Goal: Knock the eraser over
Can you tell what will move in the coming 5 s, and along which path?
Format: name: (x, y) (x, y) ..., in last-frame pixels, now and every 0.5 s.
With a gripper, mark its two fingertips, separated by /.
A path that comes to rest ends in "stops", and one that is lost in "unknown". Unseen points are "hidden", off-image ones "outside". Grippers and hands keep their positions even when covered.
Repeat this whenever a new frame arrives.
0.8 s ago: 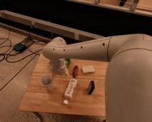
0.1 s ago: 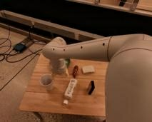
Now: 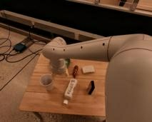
black eraser with printed label: (91, 88) (91, 88) (91, 88) (91, 88) (91, 88) (91, 88) (91, 88) (91, 88) (91, 88) (92, 88) (99, 90)
robot's right gripper: (54, 80)/(69, 78) (54, 80)/(69, 78) (54, 80)/(69, 78) (54, 80)/(69, 78) (54, 80)/(69, 78) (54, 80)/(69, 78) (56, 80)/(70, 79) (60, 81)/(75, 81) (69, 85)/(83, 86) (76, 86)/(90, 89) (78, 85)/(92, 88)

